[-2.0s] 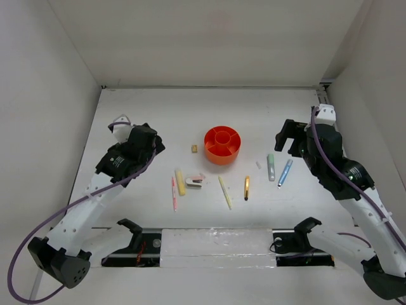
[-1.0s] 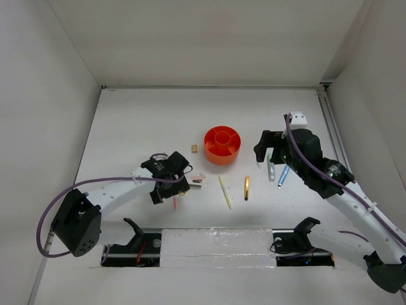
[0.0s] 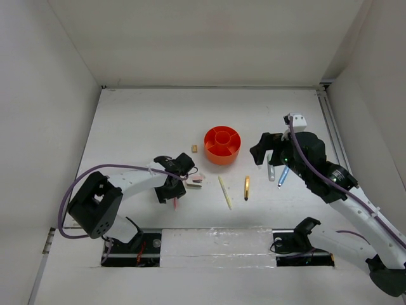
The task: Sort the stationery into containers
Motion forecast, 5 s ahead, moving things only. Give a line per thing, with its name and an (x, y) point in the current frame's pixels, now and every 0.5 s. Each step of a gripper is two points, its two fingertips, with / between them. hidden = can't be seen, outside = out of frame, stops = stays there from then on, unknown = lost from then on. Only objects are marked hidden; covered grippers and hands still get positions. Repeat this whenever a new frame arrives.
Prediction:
pink highlighter pen: (174, 194) (173, 193) (169, 192) (171, 160) (168, 159) (166, 158) (167, 157) (173, 157) (180, 156) (194, 160) (206, 164)
robot's left gripper: (166, 201)/(177, 197) (173, 195)/(175, 195) (170, 195)/(171, 195) (169, 161)/(170, 160) (161, 157)/(163, 157) (163, 158)/(165, 157) (163, 158)/(165, 158) (164, 158)/(165, 158) (176, 157)/(178, 156) (205, 169)/(206, 169) (214, 169)/(215, 170)
robot's right gripper: (252, 148)/(273, 146) (247, 150)/(268, 146) (233, 154)/(251, 147) (211, 170)/(220, 164) (201, 171)/(209, 167) (202, 173)/(209, 169) (201, 177)/(207, 173) (204, 173)/(204, 173) (204, 150)/(204, 150) (218, 122)/(218, 122) (216, 124)/(216, 124)

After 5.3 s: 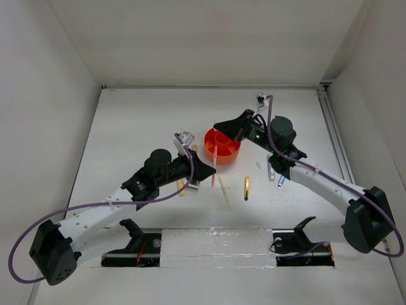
translucent pink pen cap: (214, 125) (214, 130) (214, 132) (213, 132) (212, 133) (212, 132) (211, 132) (212, 132) (212, 133) (213, 131) (213, 127)
robot's right gripper: (215, 125)/(215, 125) (214, 130)/(214, 130) (214, 132)/(214, 132) (213, 133)/(213, 133) (212, 134)/(212, 134) (212, 132)/(212, 132) (212, 132)/(212, 132) (212, 132)/(212, 132) (211, 134)/(211, 134) (213, 132)/(213, 132) (213, 126)/(213, 126)

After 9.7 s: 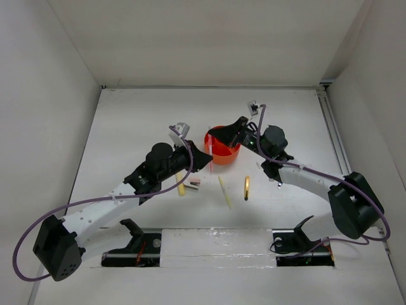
pink highlighter pen: (211, 152) (210, 152) (210, 151) (207, 148) (206, 152) (204, 155) (204, 158) (204, 139) (202, 129) (210, 131) (211, 126)
translucent pink pen cap: (209, 130) (208, 130) (208, 130) (205, 128) (206, 132) (204, 135) (208, 138) (206, 122) (201, 112) (209, 114) (212, 110)
robot's left gripper: (211, 156)/(212, 156) (209, 155)/(210, 155) (210, 153)/(211, 153) (207, 150)/(208, 151) (205, 154)/(207, 154) (204, 156)/(205, 157) (203, 158)/(204, 159) (205, 141)/(207, 142) (202, 133)/(203, 134) (210, 134)/(212, 134) (211, 126)/(213, 126)
robot's right gripper: (209, 131)/(209, 131) (208, 131)/(208, 131) (208, 131)/(208, 131) (205, 130)/(205, 130) (206, 135)/(206, 135) (204, 138)/(204, 138) (209, 140)/(209, 140) (215, 168)/(215, 168) (226, 150)/(234, 146) (240, 148)/(249, 144) (241, 151)/(249, 148)

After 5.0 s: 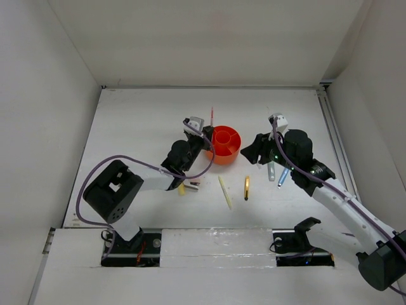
pink highlighter pen: (211, 126) (210, 124) (211, 125) (212, 127) (213, 132) stops
translucent pink pen cap: (212, 110) (212, 109) (214, 111) (214, 114) (215, 121) stops
robot's left gripper: (211, 126)/(213, 127) (209, 124)/(211, 124) (211, 127)/(212, 128) (211, 131)/(213, 132) (208, 132)/(214, 135) (193, 118)/(215, 123) (174, 129)/(196, 121) (204, 171)/(228, 165) (210, 189)/(231, 186) (218, 192)/(229, 190) (224, 195)/(226, 195)
robot's right gripper: (241, 151)/(249, 148) (241, 150)/(249, 147) (240, 151)/(249, 148) (240, 152)/(249, 149) (240, 153)/(248, 150) (237, 155)/(248, 151) (238, 158)/(255, 153) (248, 159)/(264, 157) (253, 151)/(271, 150) (252, 148)/(269, 148) (255, 141)/(272, 141)

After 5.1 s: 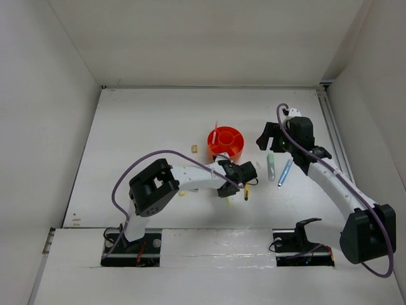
thin yellow highlighter pen: (225, 191) (218, 195) hidden (202, 164) (202, 167) hidden hidden (172, 164) (170, 164) (173, 163) (177, 163)
clear pen cap: (258, 165) (258, 165) (258, 165) hidden hidden (209, 199) hidden hidden hidden hidden hidden
robot's left gripper: (225, 195)/(226, 195) (215, 208)/(216, 208) (213, 185)/(215, 185) (202, 165)/(204, 165) (200, 166)/(201, 166) (184, 165)/(185, 165) (176, 163)/(177, 163) (173, 163)/(175, 162) (172, 163)/(173, 162) (175, 162)/(177, 161) (179, 162)/(180, 162)
robot's right gripper: (257, 141)/(273, 142) (252, 150)/(266, 150) (250, 158)/(261, 157) (249, 163)/(259, 162) (236, 163)/(250, 161) (225, 192)/(237, 187) (220, 203)/(230, 198) (210, 200)/(220, 194) (209, 197)/(220, 191) (214, 186)/(225, 177) (215, 178)/(224, 170)

